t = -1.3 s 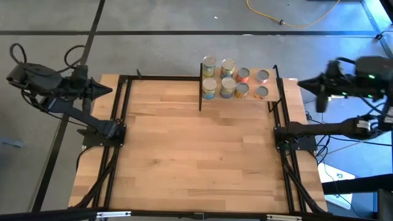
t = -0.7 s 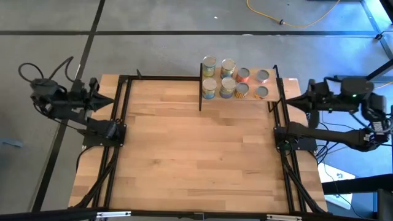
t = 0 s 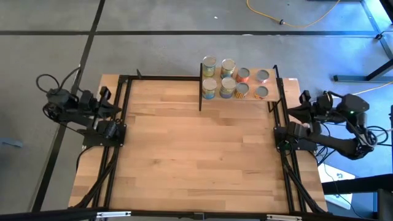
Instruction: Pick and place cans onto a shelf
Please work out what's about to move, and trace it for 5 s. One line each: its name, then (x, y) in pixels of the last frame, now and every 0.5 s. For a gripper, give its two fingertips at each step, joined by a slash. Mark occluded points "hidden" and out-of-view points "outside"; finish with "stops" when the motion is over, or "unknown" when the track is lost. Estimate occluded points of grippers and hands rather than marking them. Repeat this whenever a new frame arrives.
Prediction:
robot's left gripper: (122, 110)/(122, 110) (136, 119)/(136, 119) (149, 128)/(149, 128) (153, 135)/(153, 135) stops
robot's right gripper: (284, 111)/(284, 111) (266, 115)/(266, 115) (253, 121)/(253, 121) (248, 126)/(248, 126) (247, 128)/(247, 128) stops

